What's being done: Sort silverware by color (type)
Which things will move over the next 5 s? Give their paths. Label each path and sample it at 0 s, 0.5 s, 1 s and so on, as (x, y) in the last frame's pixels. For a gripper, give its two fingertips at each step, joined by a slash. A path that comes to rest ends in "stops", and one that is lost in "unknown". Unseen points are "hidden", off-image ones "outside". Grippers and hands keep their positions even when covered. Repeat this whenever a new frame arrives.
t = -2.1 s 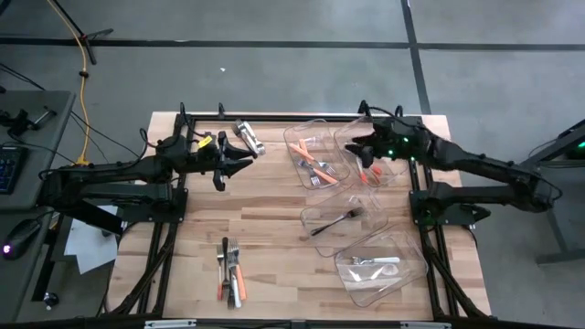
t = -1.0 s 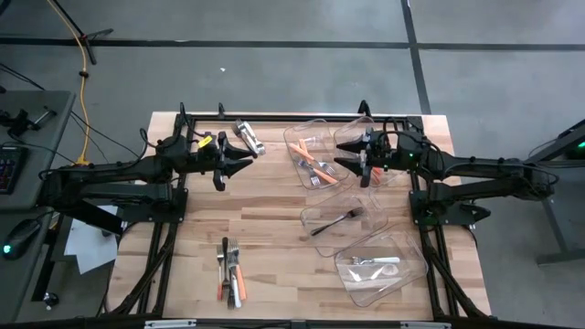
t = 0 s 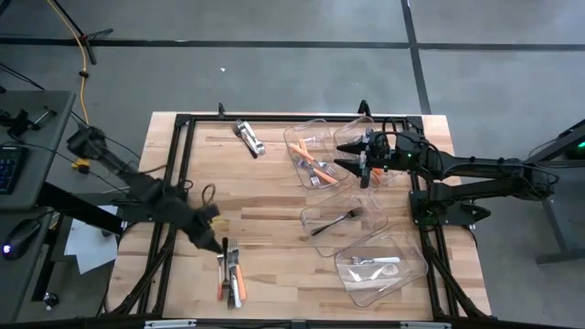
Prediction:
small fork with red-orange handle: (220, 272) (220, 272) (220, 272) (220, 272) (220, 272) (219, 271) (218, 271) (218, 271) (213, 269) (205, 253) (221, 214)
robot's left gripper: (221, 251)/(222, 253) (211, 270)/(217, 271) (215, 269)/(222, 270) (212, 262)/(218, 264) (208, 257)/(214, 259) (208, 260)/(214, 261) (209, 263)/(216, 264) (210, 264)/(216, 265) (213, 263)/(214, 263) (210, 259)/(210, 259) (222, 216)/(222, 216)

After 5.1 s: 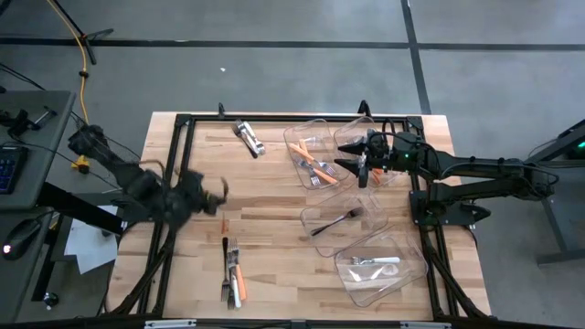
small fork with red-orange handle: (224, 206) (255, 164) (278, 149) (274, 159) (282, 161) (293, 162) (294, 162) (295, 163) (319, 161) (342, 160) (352, 159)
robot's left gripper: (226, 199)/(226, 199) (258, 157)/(258, 157) (280, 144)/(280, 144) (277, 159)/(277, 159) (279, 155)/(279, 155) (299, 161)/(299, 161) (299, 163)/(299, 163) (297, 160)/(296, 163) (268, 162)/(267, 168) (259, 158)/(258, 163) (259, 157)/(258, 163)
robot's right gripper: (335, 160)/(338, 149) (334, 152)/(337, 142) (327, 148)/(328, 139) (317, 165)/(318, 153) (315, 163)/(317, 152) (294, 172)/(297, 160) (292, 169)/(292, 167) (294, 168)/(294, 168) (327, 162)/(327, 162) (350, 158)/(350, 158) (350, 157)/(350, 156)

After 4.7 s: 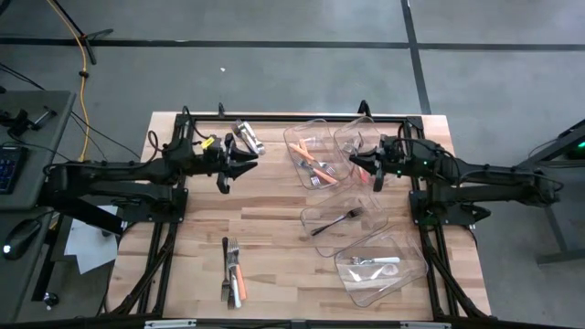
small fork with red-orange handle: (352, 159) (356, 159) (363, 159) (366, 160) stops
robot's left gripper: (259, 157)/(258, 163) (259, 157)/(258, 163) (259, 157)/(258, 163) (259, 157)/(258, 163) (259, 157)/(258, 163) (259, 157)/(258, 163) (259, 157)/(258, 163) (259, 157)/(258, 163) (259, 157)/(258, 163) (259, 155)/(258, 161) (243, 218)/(242, 219)
robot's right gripper: (350, 157)/(350, 157) (352, 150)/(352, 150) (362, 153)/(362, 153) (367, 162)/(367, 162) (367, 164)/(369, 163) (365, 158)/(372, 152) (330, 143)/(333, 135) (313, 160)/(315, 150) stops

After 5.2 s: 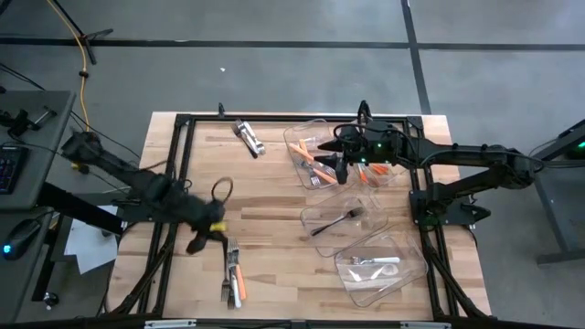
black fork: (226, 270) (226, 270) (221, 259) (216, 248) (211, 238) (211, 228) (211, 225) (211, 225) (214, 225) stops
robot's left gripper: (226, 242)/(226, 242) (220, 280)/(220, 280) (225, 286)/(225, 286) (224, 279)/(224, 279) (211, 250)/(211, 250) (217, 240)/(217, 240) (213, 217)/(214, 219) (203, 217)/(212, 222) (209, 225)/(218, 228) (210, 228)/(214, 229) (215, 228)/(215, 228)

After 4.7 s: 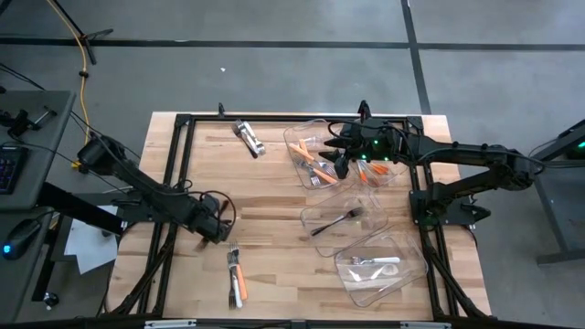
black fork: (213, 226) (226, 213) (255, 171) (272, 162) (272, 162) (272, 162) (273, 161) (278, 162) (283, 163) (288, 164) (290, 169)
robot's left gripper: (211, 228)/(211, 228) (227, 213)/(227, 213) (259, 169)/(259, 169) (275, 164)/(275, 164) (275, 164)/(275, 164) (275, 164)/(275, 164) (275, 162)/(275, 162) (288, 166)/(288, 166) (290, 164)/(290, 165) (290, 166)/(290, 166) (293, 172)/(293, 172)
robot's right gripper: (320, 153)/(324, 144) (320, 153)/(324, 144) (315, 149)/(319, 141) (311, 154)/(314, 144) (311, 153)/(314, 144) (311, 154)/(314, 144) (311, 153)/(314, 144) (287, 157)/(289, 149) (286, 161)/(288, 153) (286, 168)/(287, 160) (286, 166)/(287, 158)

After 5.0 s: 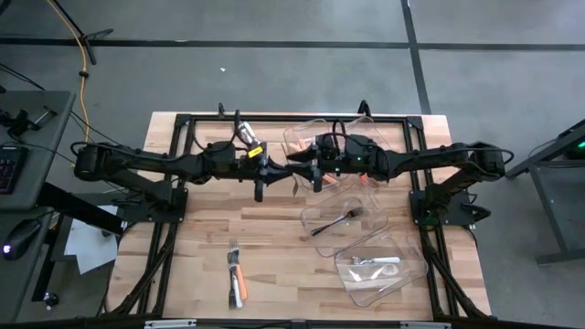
black fork: (290, 169) (290, 169) (306, 163) (328, 163) (334, 187) (335, 202) (336, 213) (336, 225) stops
robot's left gripper: (293, 172)/(293, 172) (293, 171)/(293, 172) (278, 170)/(279, 175) (248, 165)/(248, 171) (246, 162)/(247, 168) stops
robot's right gripper: (286, 166)/(287, 158) (287, 163)/(287, 162) (303, 159)/(303, 159) (329, 158)/(329, 158) (327, 177)/(327, 177) (342, 223)/(342, 223) (339, 226)/(339, 226) (338, 227)/(337, 225) (339, 226)/(339, 224) (351, 219)/(350, 217) (318, 197)/(318, 195)

